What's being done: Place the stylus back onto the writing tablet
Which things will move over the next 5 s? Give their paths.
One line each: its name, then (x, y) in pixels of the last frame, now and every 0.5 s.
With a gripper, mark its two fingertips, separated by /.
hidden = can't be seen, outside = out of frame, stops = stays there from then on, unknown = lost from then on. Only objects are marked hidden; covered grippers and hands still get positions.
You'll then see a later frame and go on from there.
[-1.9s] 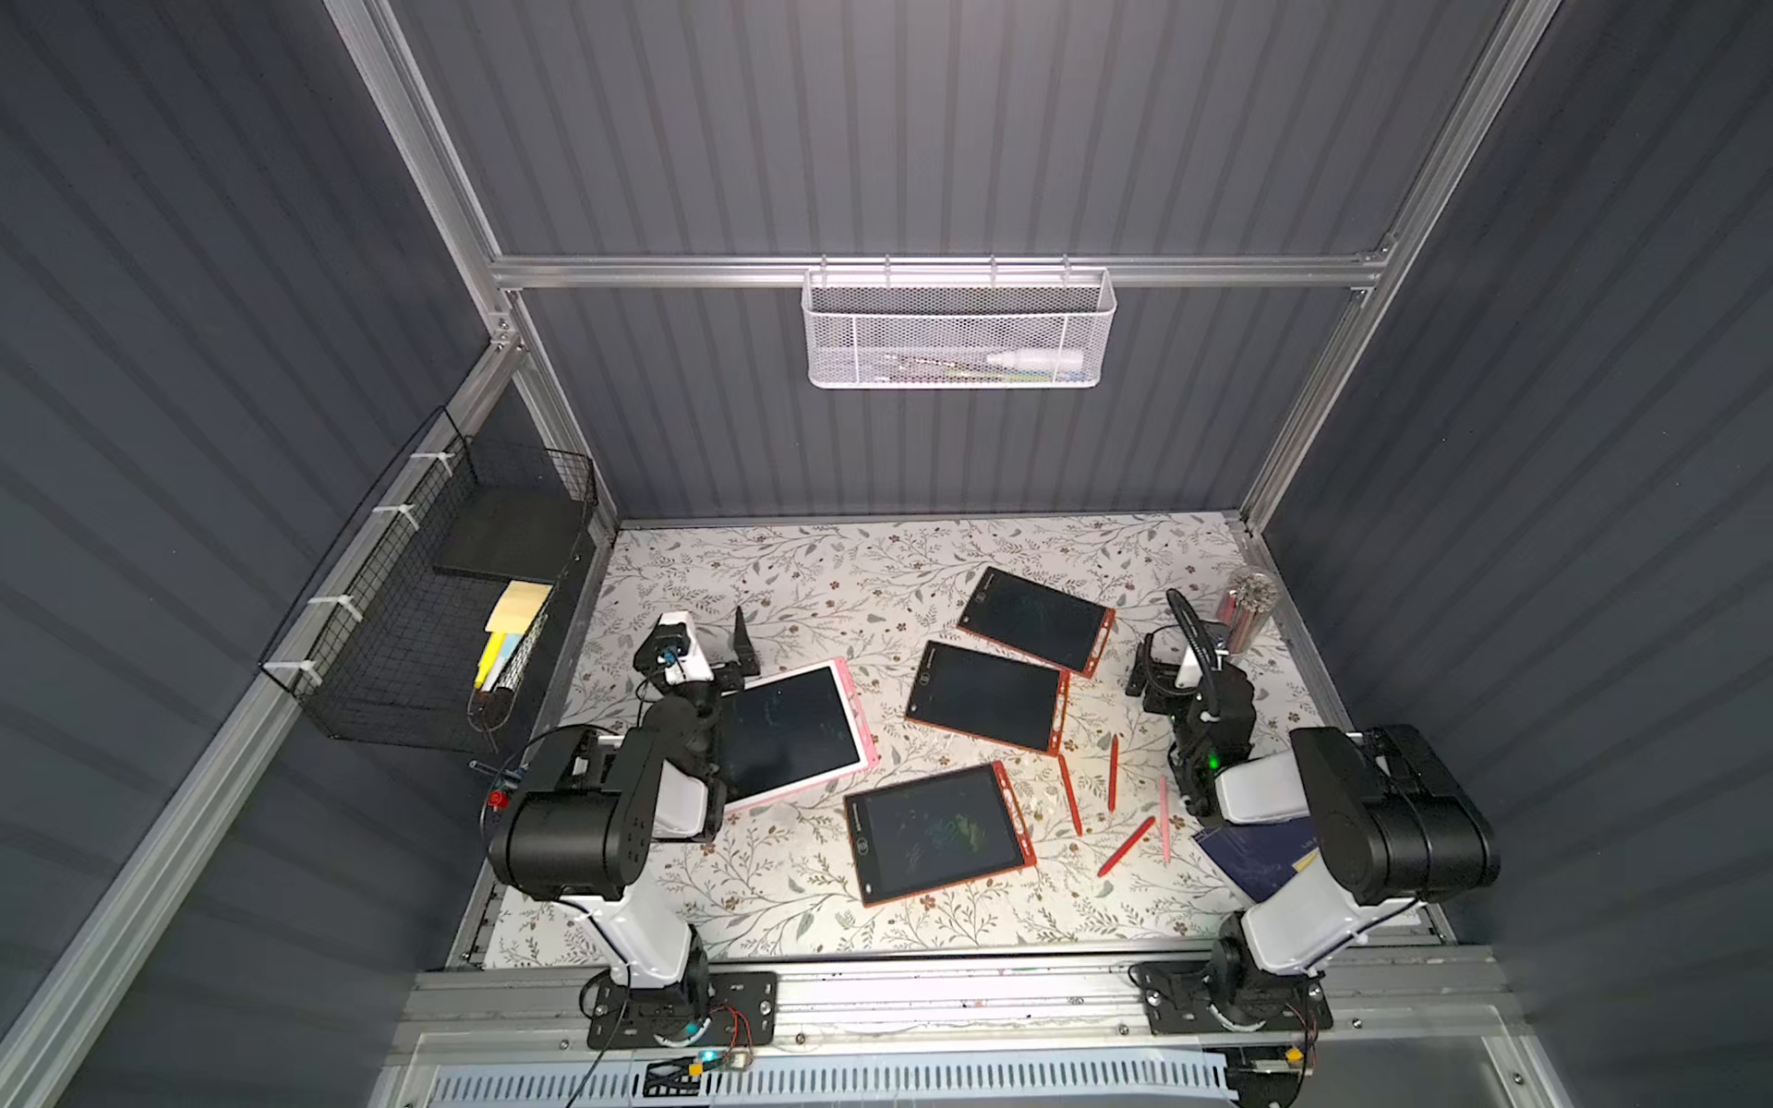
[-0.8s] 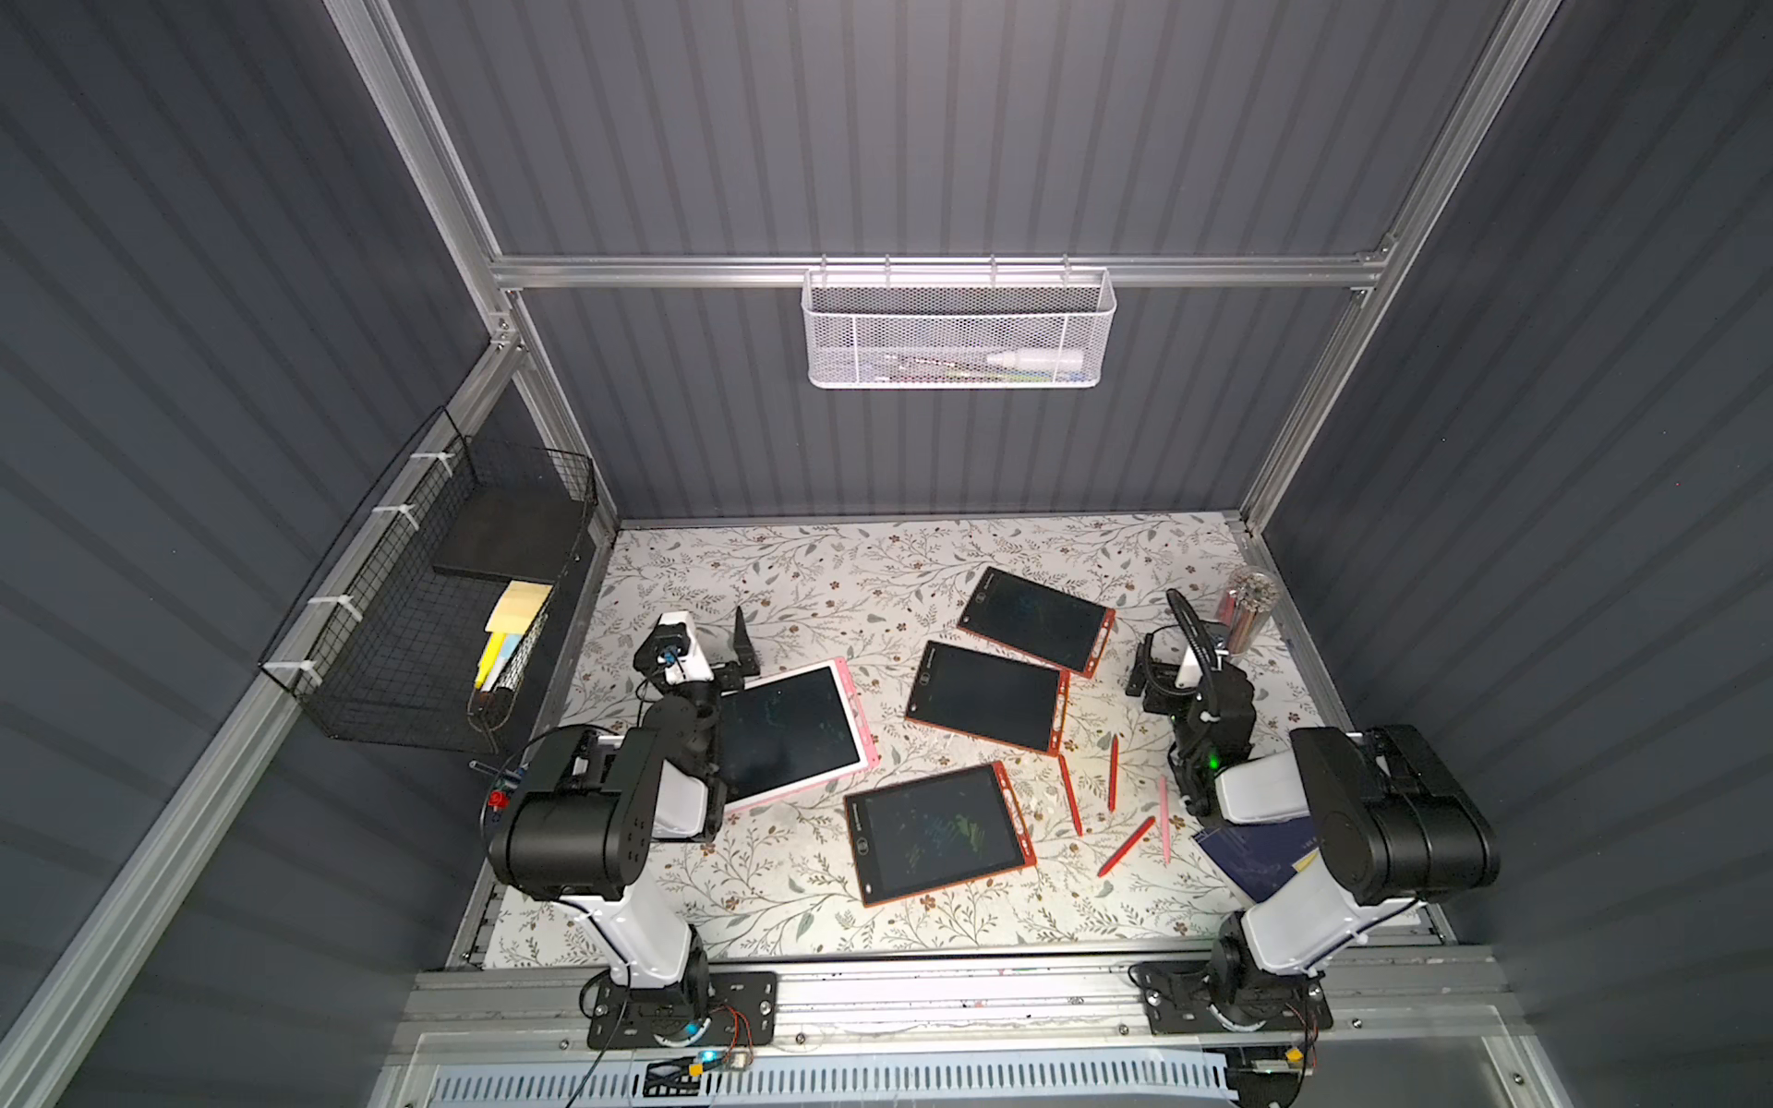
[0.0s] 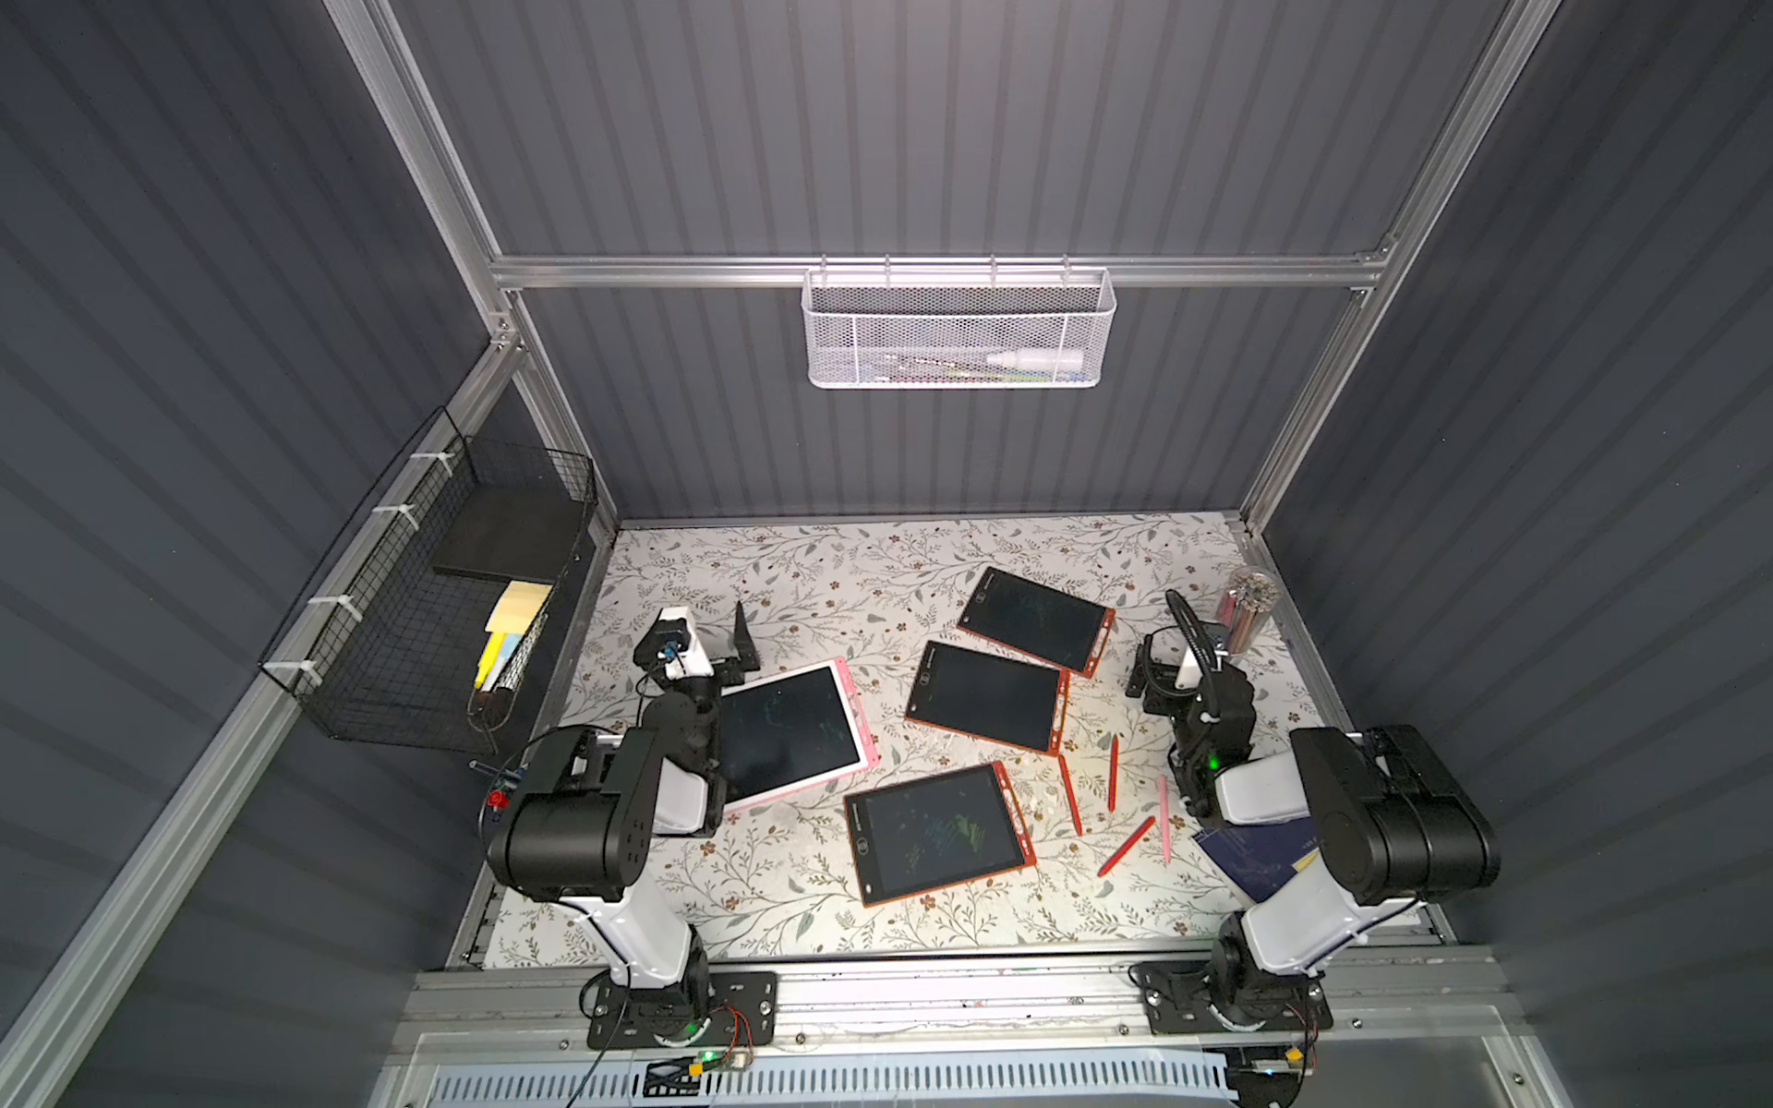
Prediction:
robot's left gripper: (666, 610)/(737, 604) (710, 537)/(781, 537) (854, 503)/(908, 527) (945, 548)/(986, 582) (952, 567)/(992, 599) (955, 571)/(991, 609) (956, 570)/(993, 603) (952, 580)/(991, 611) (953, 581)/(992, 612) (969, 630)/(1008, 657) (987, 648)/(1023, 678)
robot's right gripper: (1140, 648)/(1205, 655) (1157, 613)/(1225, 629) (1140, 675)/(1194, 697) (1125, 731)/(1163, 746) (1109, 753)/(1136, 762) (1109, 754)/(1129, 760) (1108, 748)/(1120, 752) (1108, 747)/(1116, 749) (1107, 745)/(1115, 747) (1106, 738)/(1114, 740) (1105, 729)/(1113, 731)

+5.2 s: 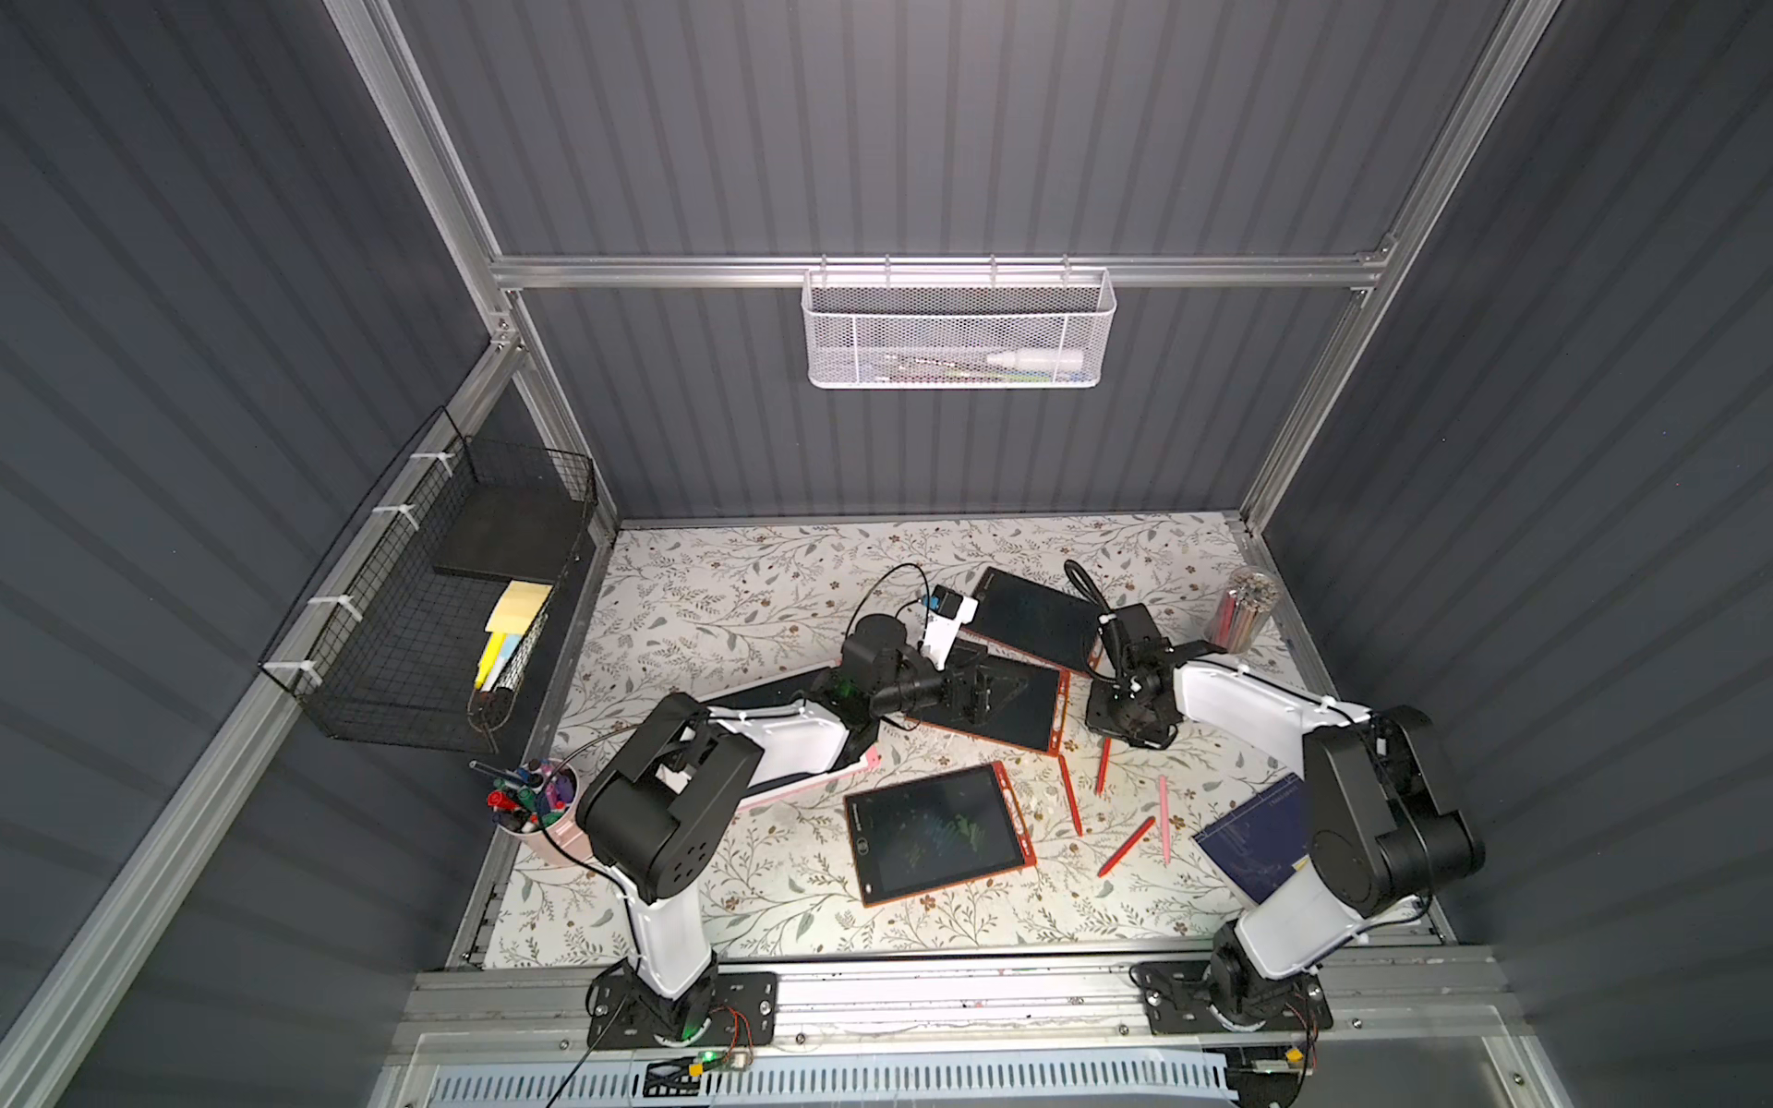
robot's left gripper: (989, 650)/(1026, 681) (1018, 703)/(1046, 733) (1038, 713)/(1060, 741) stops

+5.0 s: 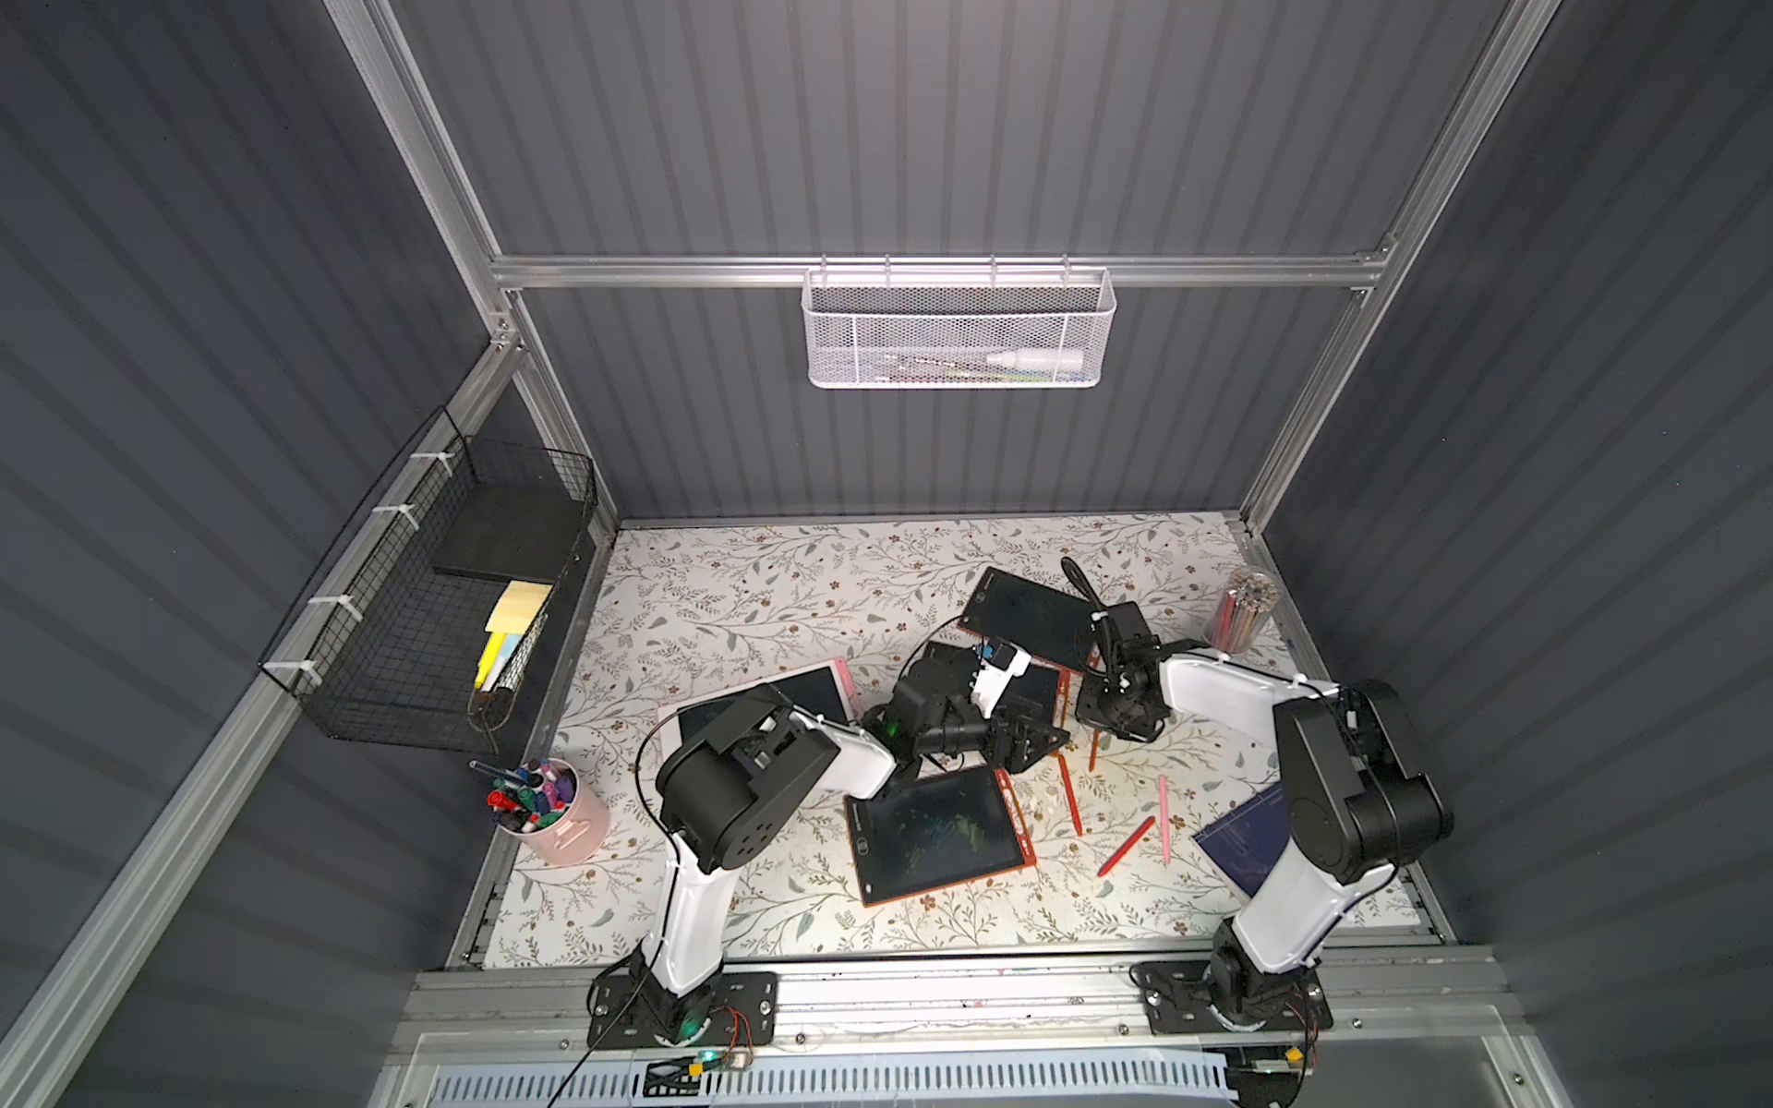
red stylus: (1097, 731) (1092, 724) (1085, 713) (1075, 697) (1060, 671) (1045, 663) (1036, 656) (1034, 661) (1018, 701) (999, 750) (989, 772)
robot's left gripper: (1043, 709)/(1067, 737) (1042, 709)/(1067, 737) (1046, 710)/(1070, 739) (1047, 707)/(1066, 731) (1039, 684)/(1047, 702) (1039, 684)/(1040, 697) (1039, 694)/(1039, 701) (1037, 712)/(1036, 706) (1037, 710)/(1037, 704) (1040, 691)/(1039, 694) (1031, 676)/(1033, 680)
robot's right gripper: (1095, 719)/(1099, 720) (1092, 714)/(1095, 715) (1094, 702)/(1096, 703) (1074, 666)/(1075, 667) (1057, 650)/(1058, 650) (1040, 645)/(1042, 645) (1033, 639)/(1035, 640) (1031, 642)/(1033, 643) (1030, 648)/(1031, 649) (1027, 650)/(1029, 651) (1038, 666)/(1044, 670)

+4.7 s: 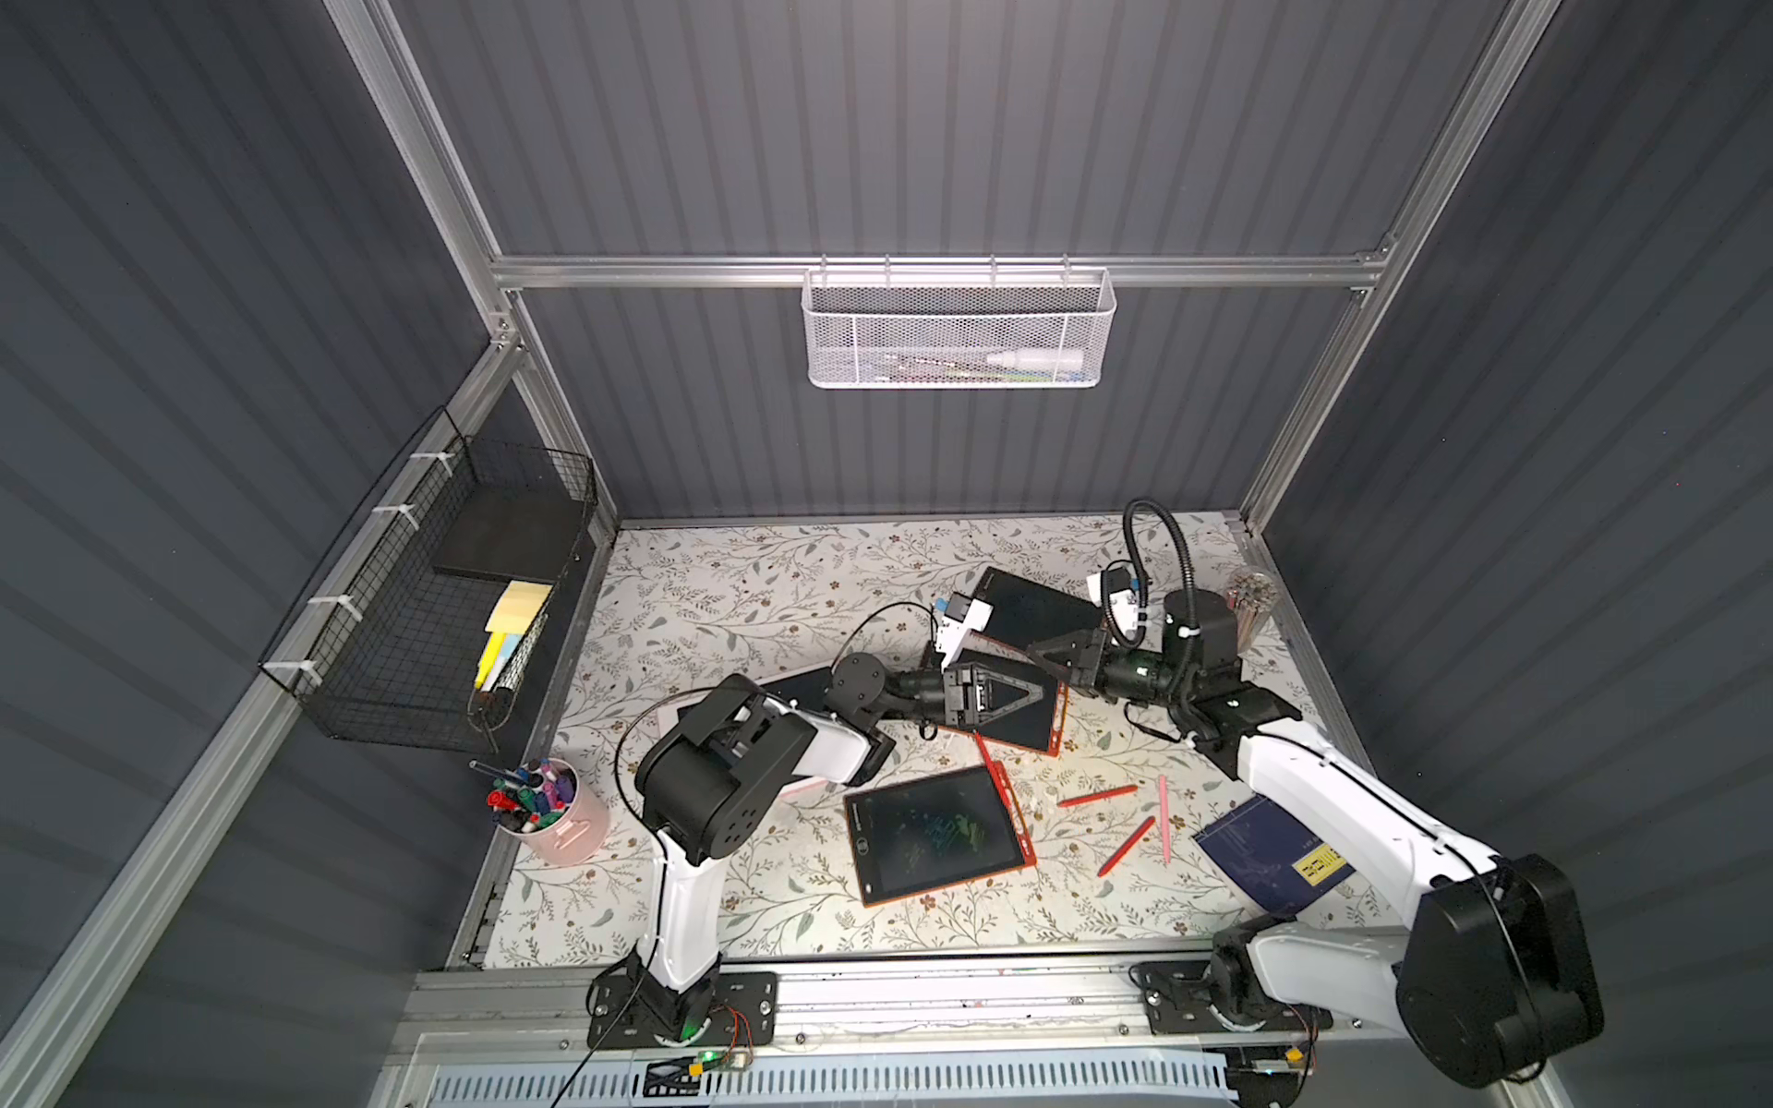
red stylus: (992, 770) (986, 773) (986, 773) (989, 773) (993, 773) (998, 773) (1001, 769) (1004, 760) (1018, 747) (1038, 732) (1058, 717)
robot's left gripper: (1039, 688)/(1037, 690) (1025, 675)/(1029, 679) (991, 649)/(1006, 658) (836, 622)/(892, 624) (803, 629)/(861, 627) (803, 630)/(861, 629) (804, 629)/(862, 631) (812, 624)/(869, 627) (873, 619)/(926, 634) (886, 619)/(937, 634) (896, 625)/(945, 643)
robot's right gripper: (1028, 652)/(1030, 653) (1044, 666)/(1051, 669) (1027, 714)/(1040, 715) (985, 750)/(1002, 747) (972, 753)/(990, 748) (970, 749)/(981, 746) (973, 748)/(980, 745) (979, 737)/(986, 736) (1016, 717)/(1023, 717) (1064, 702)/(1070, 703) (1062, 695)/(1069, 698)

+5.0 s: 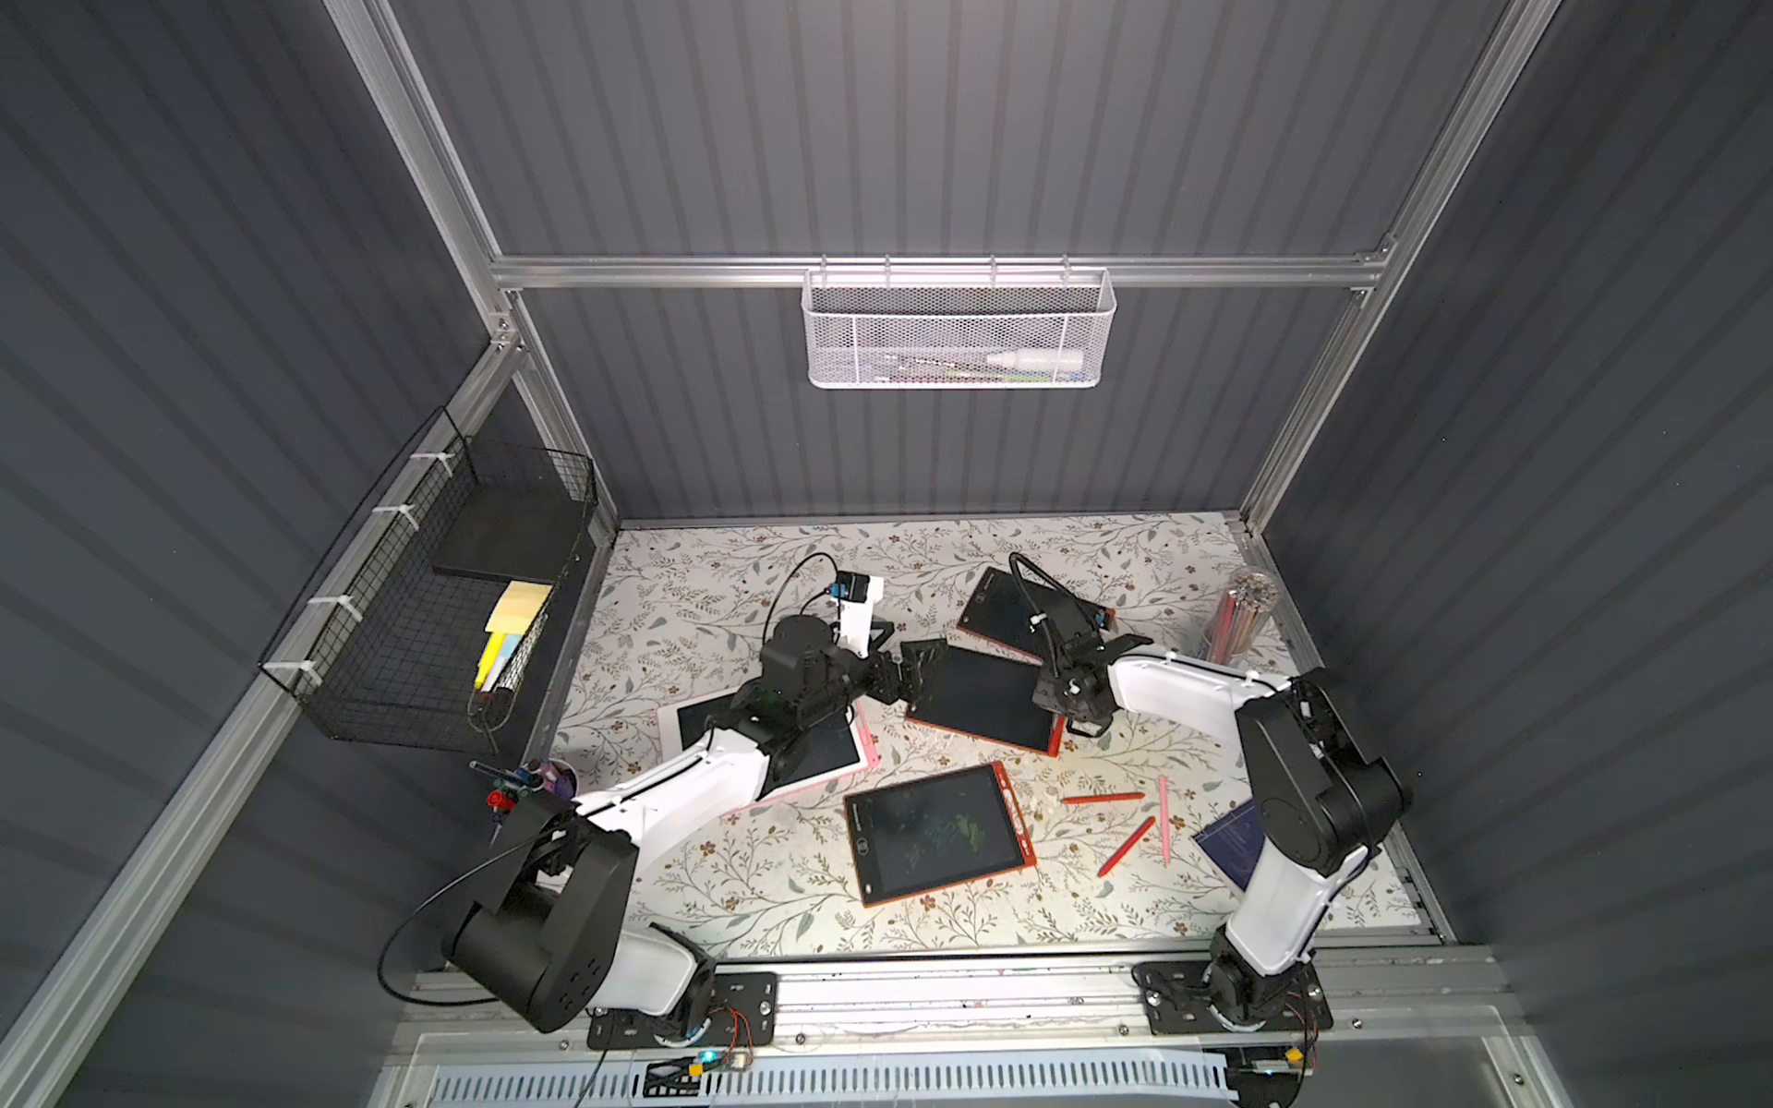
robot's left gripper: (896, 625)/(945, 643) (909, 627)/(957, 653) (923, 636)/(969, 667) (925, 641)/(970, 673) (926, 642)/(971, 674) (926, 643)/(971, 675) (926, 642)/(972, 674) (941, 649)/(985, 684) (1017, 690)/(1054, 724) (1061, 705)/(1069, 711) (1068, 710)/(1069, 710)

